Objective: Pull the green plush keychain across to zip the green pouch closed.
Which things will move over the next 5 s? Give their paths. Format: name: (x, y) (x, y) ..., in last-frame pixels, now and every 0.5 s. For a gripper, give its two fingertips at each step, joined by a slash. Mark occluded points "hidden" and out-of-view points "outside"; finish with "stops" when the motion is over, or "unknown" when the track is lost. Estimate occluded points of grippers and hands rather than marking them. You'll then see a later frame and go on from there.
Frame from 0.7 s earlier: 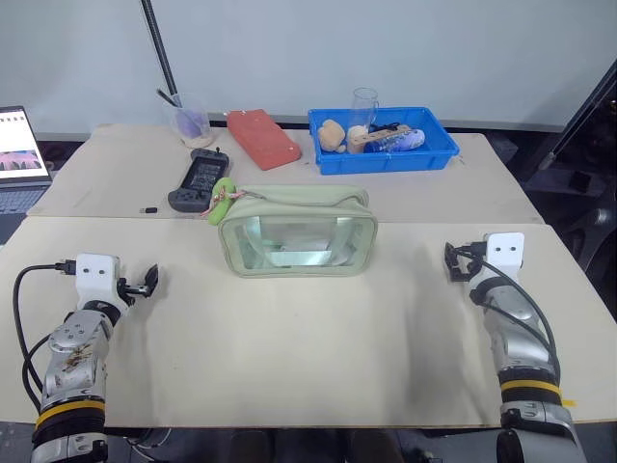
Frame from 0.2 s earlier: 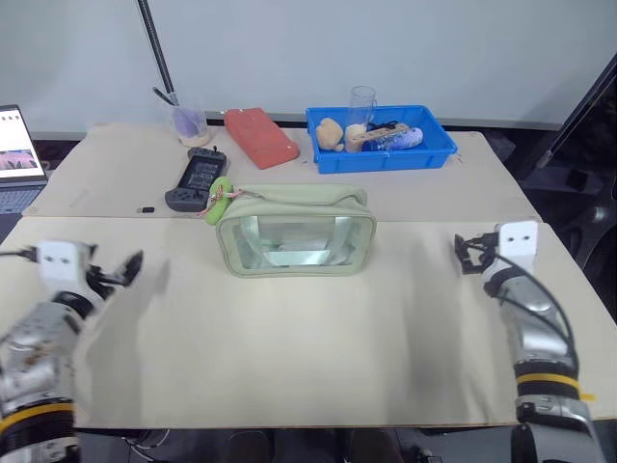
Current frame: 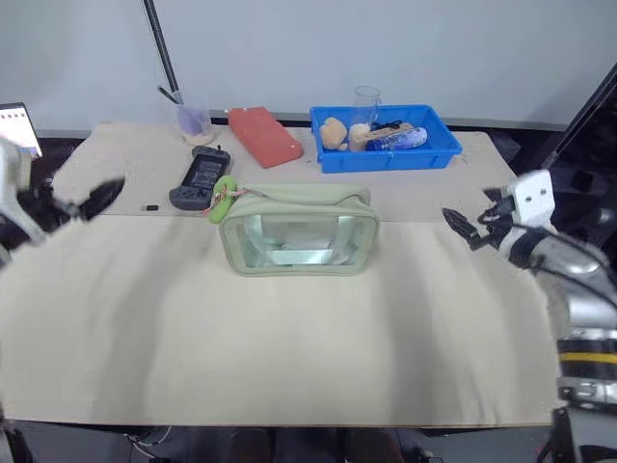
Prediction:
green pouch with clear window: (298, 231) (298, 231) (298, 231) (285, 236) (291, 255) stops
green plush keychain: (221, 201) hidden hidden hidden hidden hidden (214, 217) (209, 218) (207, 220) (205, 218) (204, 212)
left gripper: (124, 178)/(52, 179) (244, 218)/(223, 179) (280, 219)/(277, 204) (262, 218)/(259, 208) (266, 241)/(264, 232) (277, 253)/(277, 222) (288, 263)/(290, 207) (247, 252)/(235, 200) (200, 245)/(176, 209) (201, 229)/(177, 197) (212, 231)/(199, 208)
right gripper: (443, 208)/(484, 190) (382, 211)/(410, 172) (361, 210)/(386, 164) (364, 216)/(388, 171) (362, 223)/(383, 178) (362, 236)/(376, 205) (362, 249)/(370, 236) (361, 253)/(366, 245) stops

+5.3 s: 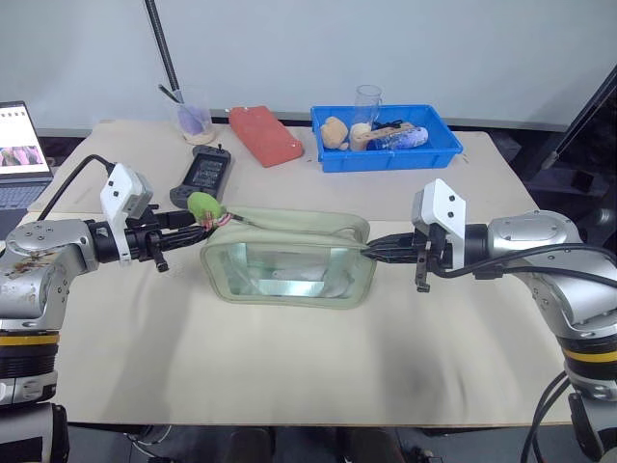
green plush keychain: (205, 211) (208, 179) (264, 206) (268, 202) (269, 203) (270, 204) (271, 206) (270, 207) (274, 203) (368, 176) (389, 253)
left gripper: (214, 229)/(207, 216) (208, 193)/(206, 184) (259, 218)/(257, 204) (236, 233)/(224, 188) (223, 257)/(214, 215) (224, 256)/(217, 230) (225, 256)/(219, 245) (225, 256)/(220, 248) (226, 254)/(221, 246) (221, 250)/(216, 242) (219, 247)/(215, 239)
right gripper: (361, 253)/(365, 244) (362, 250)/(366, 242) (360, 247)/(365, 239) (360, 246)/(365, 238) (341, 232)/(351, 221) (311, 210)/(326, 193) (280, 187)/(301, 164) (269, 202)/(288, 182) (281, 192)/(288, 186) (377, 174)/(385, 170) (389, 256)/(395, 252)

